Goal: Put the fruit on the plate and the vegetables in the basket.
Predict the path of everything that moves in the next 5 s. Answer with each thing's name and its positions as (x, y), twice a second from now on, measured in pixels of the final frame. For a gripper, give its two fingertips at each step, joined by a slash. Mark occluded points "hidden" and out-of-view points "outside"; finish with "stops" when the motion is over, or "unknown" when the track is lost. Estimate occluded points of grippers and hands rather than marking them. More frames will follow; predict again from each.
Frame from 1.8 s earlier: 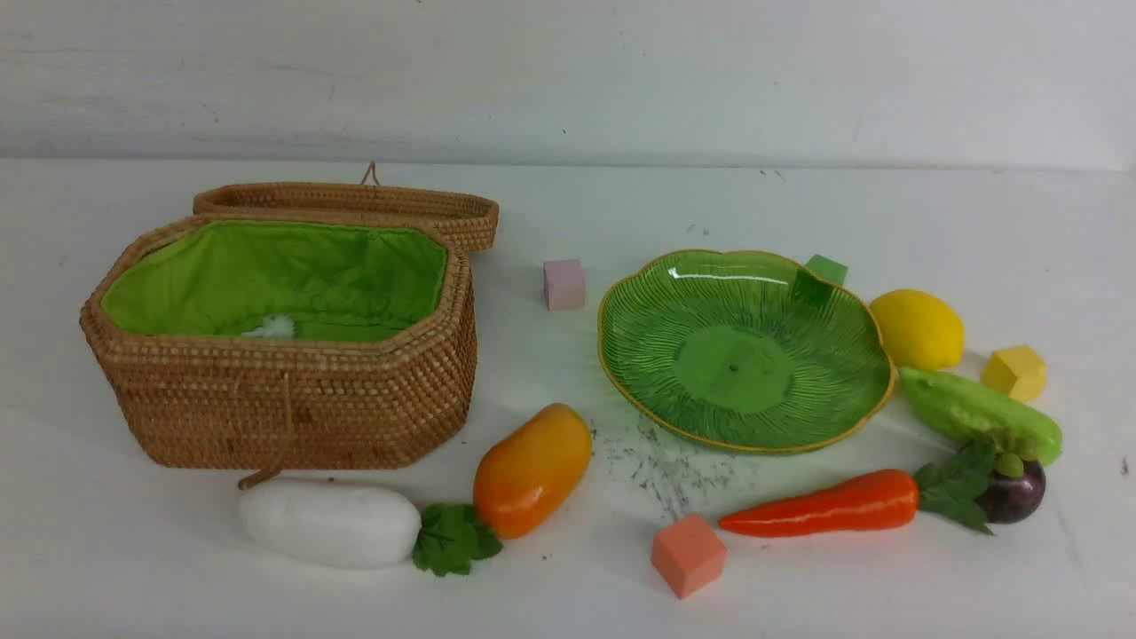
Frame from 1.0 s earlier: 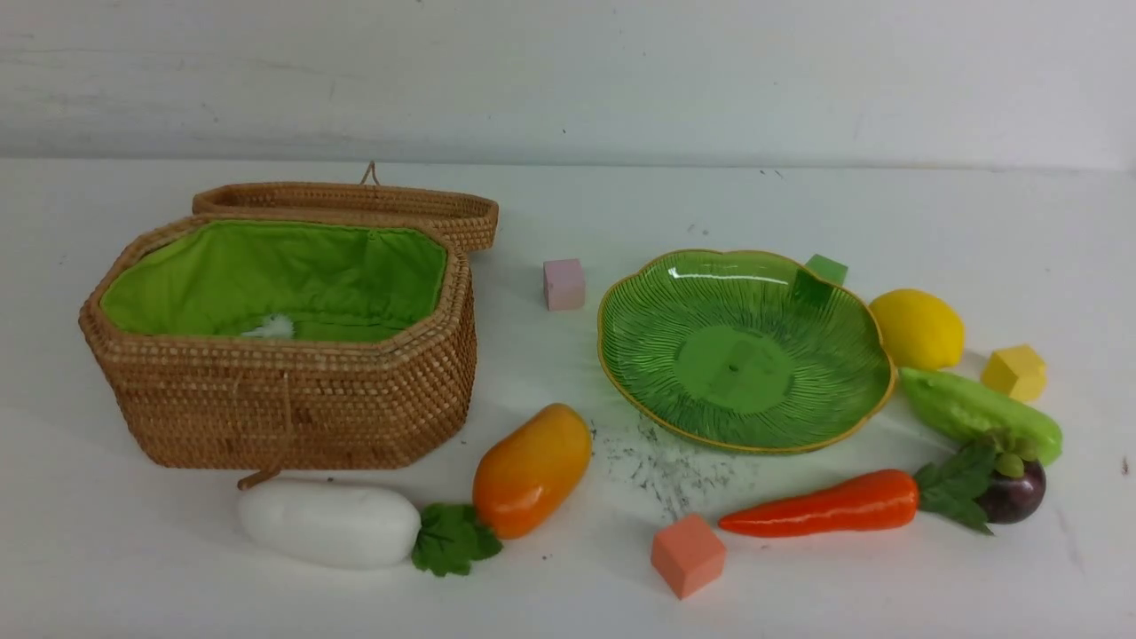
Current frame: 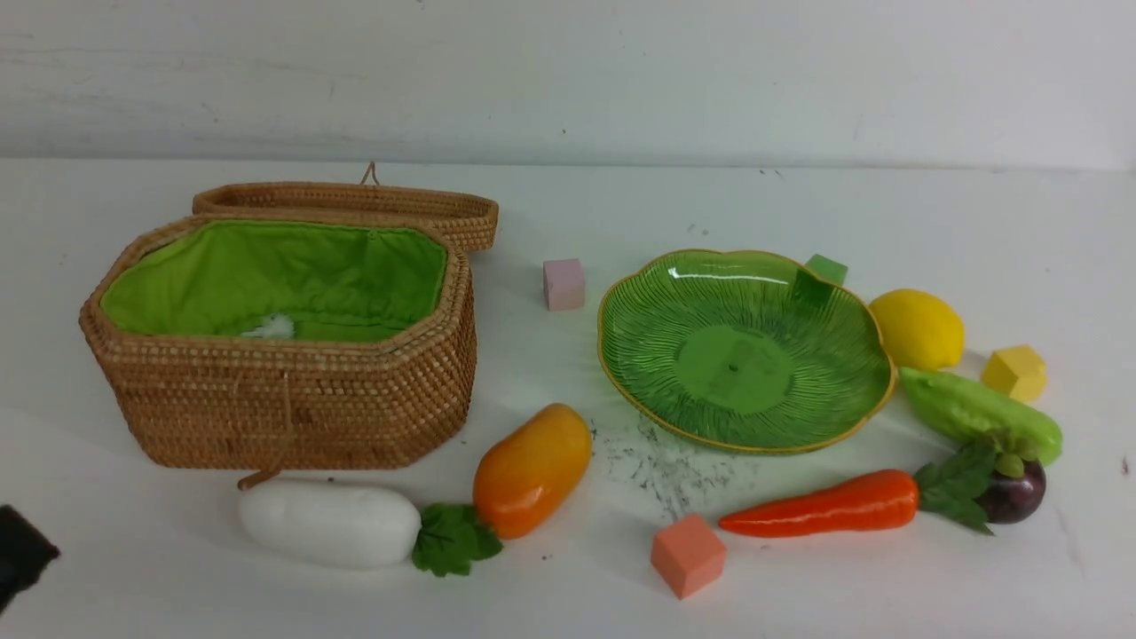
white radish with green leaves: (357, 527) (357, 527) (357, 527) (357, 527) (357, 527) (348, 539) (328, 563) (308, 556) (273, 285) (252, 236) (272, 285)
robot's left gripper: (21, 534)/(21, 534) (229, 565)/(229, 565) (228, 551)/(228, 551) (293, 562)/(293, 562) (319, 526)/(326, 569) (349, 489)/(337, 571) (340, 530)/(323, 603) (303, 555)/(296, 632) (255, 212)/(266, 302) (242, 198)/(264, 271) (233, 178)/(267, 263)

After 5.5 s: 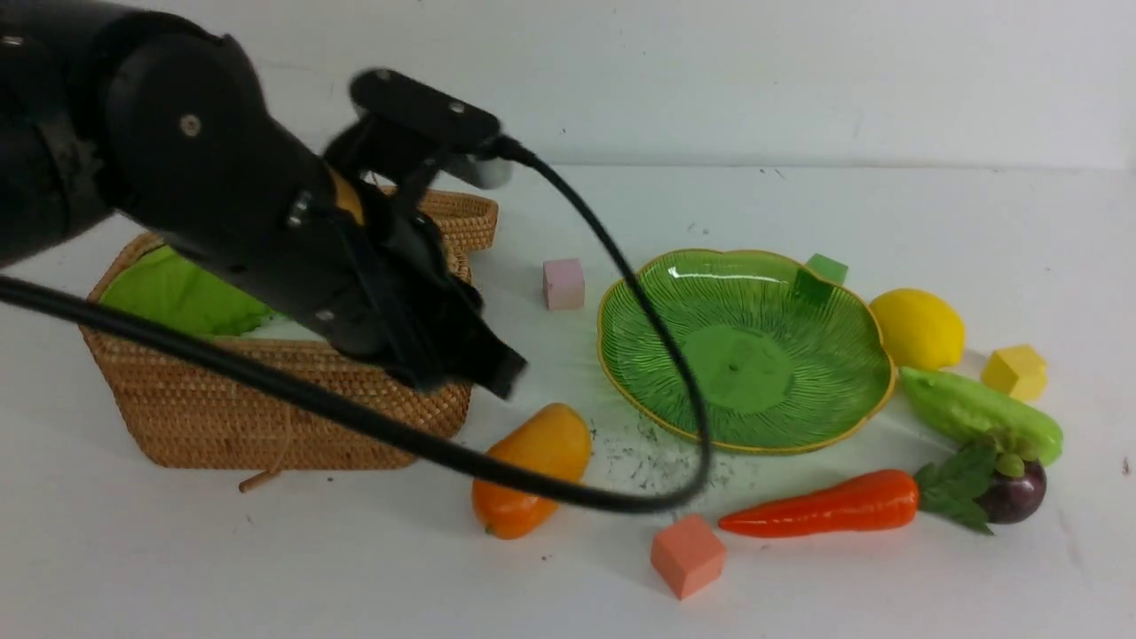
orange mango: (531, 470) (531, 470) (531, 470) (536, 476) (647, 366) (722, 319) (741, 352) (767, 375) (763, 372) (759, 370) (754, 367)
robot's left gripper: (446, 347)/(470, 362) (530, 446)/(578, 485) (532, 412)/(589, 477) (532, 442)/(581, 497) (607, 305)/(673, 355) (726, 289)/(780, 337) (714, 275)/(782, 334) (702, 190)/(714, 195) (308, 433)/(308, 433) (91, 529)/(91, 529) (95, 526)/(95, 526)
robot's right gripper: outside outside outside outside outside outside outside outside (1045, 483)/(1062, 462) (908, 505)/(923, 442) (874, 510)/(880, 443)

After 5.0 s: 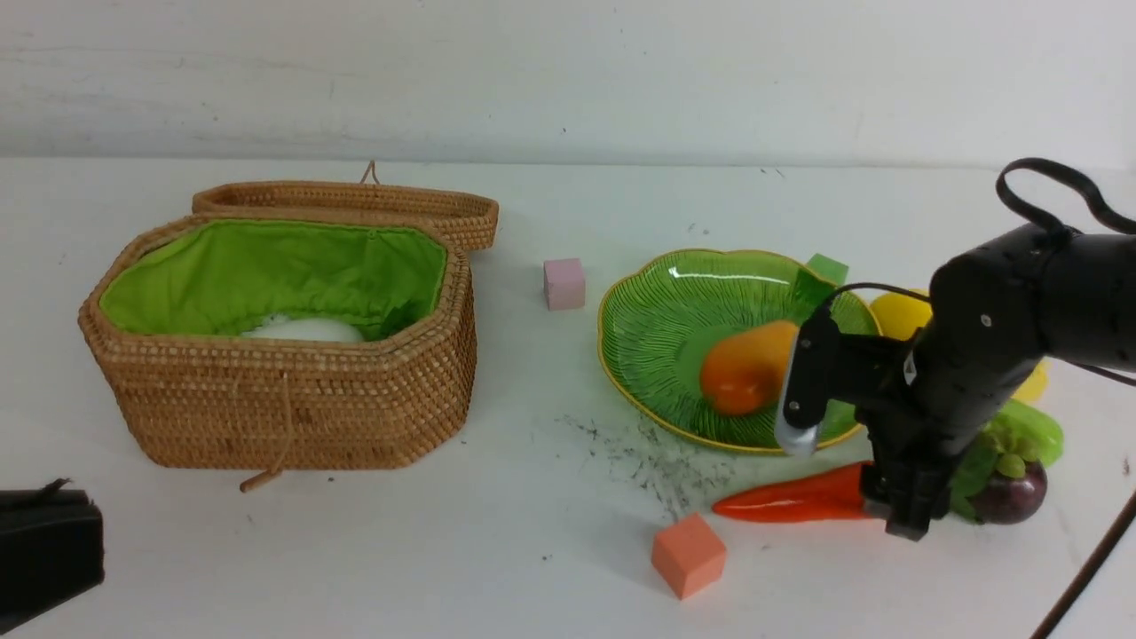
carrot with green leaves: (859, 490) (859, 504) (880, 533) (721, 397) (395, 199) (314, 300) (322, 306) (330, 312) stops
dark purple mangosteen: (1001, 481) (999, 480) (998, 479) (998, 479) (998, 479) hidden hidden (998, 479) (995, 478) (990, 475) (1000, 457)
robot's left gripper: (95, 526)/(95, 526) (102, 539)/(102, 539) (102, 546)/(102, 546) (52, 459)/(52, 459) outside outside outside (93, 536)/(95, 540) (95, 530)/(98, 536) (101, 542)/(105, 549) (101, 542)/(105, 549)
robot's right gripper: (874, 510)/(880, 443) (846, 550)/(853, 487) (849, 569)/(858, 524) (786, 456)/(816, 407) (306, 155)/(349, 109) (275, 218)/(342, 146) (590, 149)/(591, 148) (1045, 419)/(1059, 418) (964, 450)/(1069, 478) (940, 460)/(1026, 484) (939, 467)/(1022, 483)

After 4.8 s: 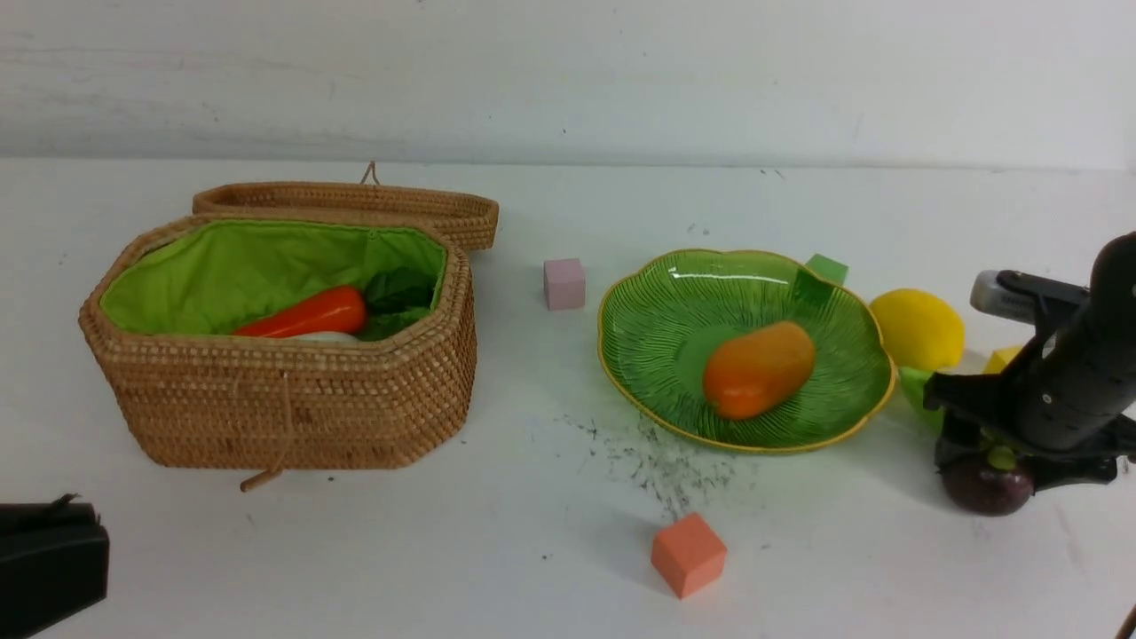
dark purple mangosteen: (987, 472) (1019, 434) (843, 294) (740, 279) (737, 300) (749, 294) stops
light green gourd: (983, 417) (983, 417) (983, 417) (983, 417) (983, 417) (983, 417) (983, 417) (982, 420) (976, 438) (987, 412) (825, 263)
robot's left gripper: (102, 537)/(105, 545) (101, 545)/(105, 554) (101, 526)/(105, 535) (78, 366)/(83, 374) (77, 362)/(82, 371) (84, 391)/(89, 401) (97, 455)/(103, 468) (98, 460)/(104, 472) (99, 472)/(105, 485) (100, 495)/(106, 508) (64, 439)/(72, 449)
robot's right gripper: (937, 464)/(1019, 483) (968, 435)/(1057, 453) (821, 268)/(894, 280) (702, 286)/(765, 286) (697, 286)/(770, 285) (897, 307)/(934, 286) (945, 388)/(1001, 353) (928, 424)/(971, 386) (923, 458)/(960, 425) (929, 478)/(971, 459) (832, 264)/(888, 251)

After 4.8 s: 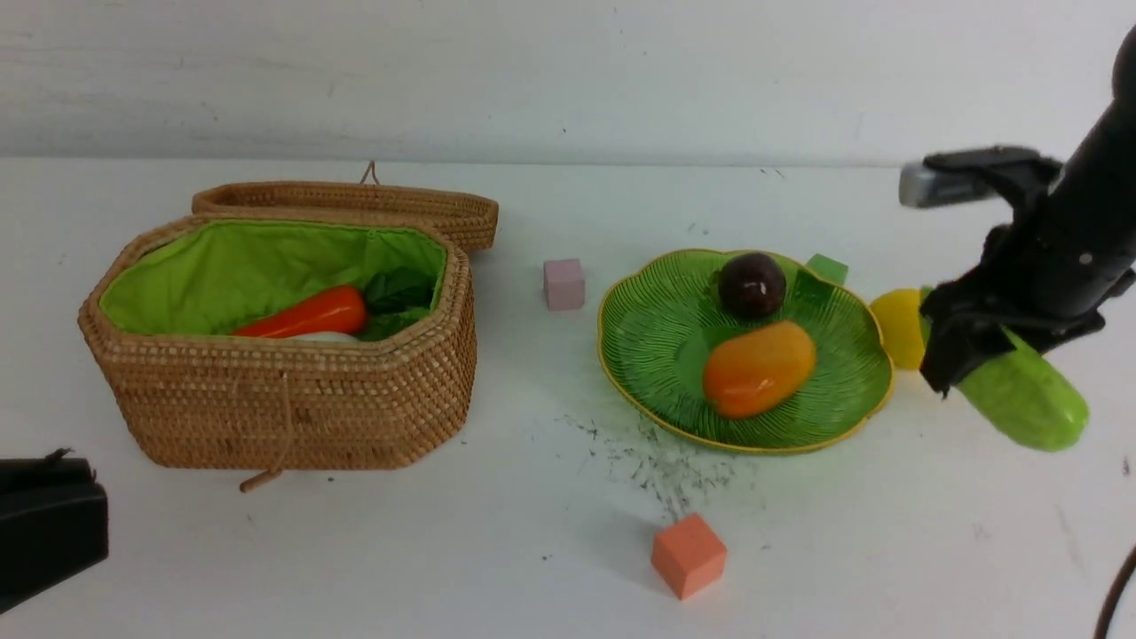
light green gourd: (1003, 373) (559, 99) (315, 176) (337, 283) (356, 305) stops
yellow lemon: (916, 330) (916, 330) (916, 330) hidden (916, 330) (919, 329) (922, 328) (926, 327) (931, 331) (935, 335) (808, 190)
robot's left gripper: (100, 496)/(106, 509) outside outside outside (12, 415)/(22, 421) (82, 488)/(90, 499) (83, 488)/(90, 499) (87, 495)/(94, 506) (87, 495)/(95, 508) (87, 495)/(95, 508) (20, 399)/(32, 409)
robot's right gripper: (932, 386)/(986, 372) (499, 98)/(559, 80) (210, 172)/(264, 125) (223, 254)/(289, 184) (616, 128)/(617, 127) (1007, 265)/(1026, 264) (892, 308)/(966, 305) (884, 313)/(950, 309) (881, 332)/(950, 330) (885, 343)/(948, 340) (756, 190)/(819, 192)

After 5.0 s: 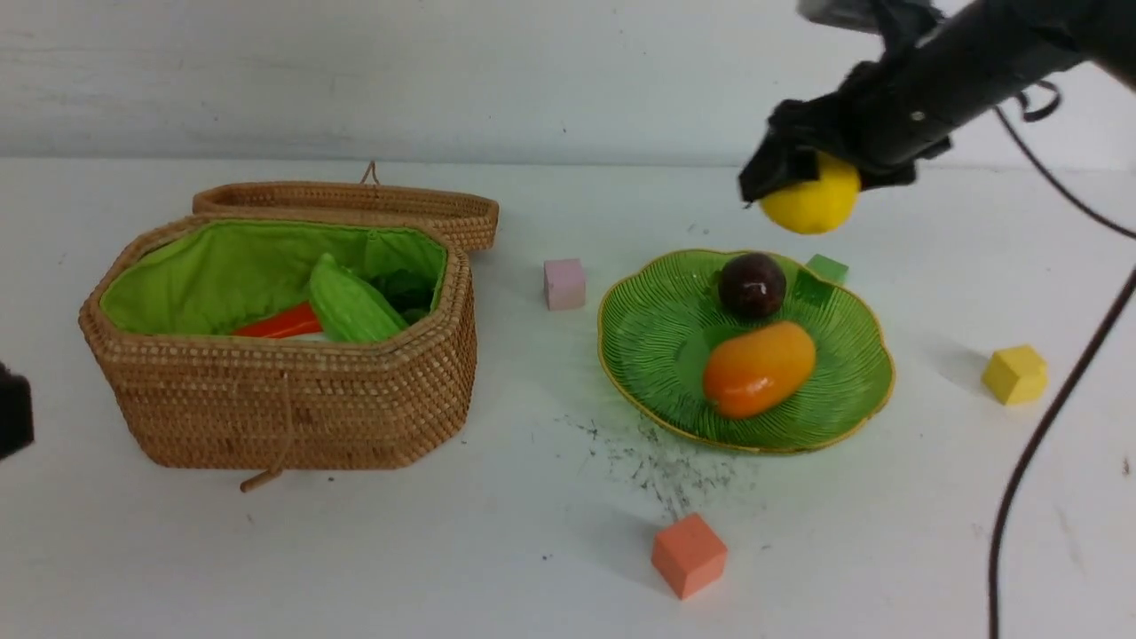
orange mango: (760, 369) (760, 369) (781, 375) (786, 371) (778, 362) stops
yellow lemon: (808, 190) (687, 307) (686, 326) (681, 338) stops
robot's left gripper: (20, 399)/(32, 409) outside outside outside outside outside outside outside outside outside outside
robot's right gripper: (756, 190)/(819, 192) (640, 292)/(708, 271) (683, 242)/(740, 229) (1000, 273)/(1002, 273) outside outside outside stops

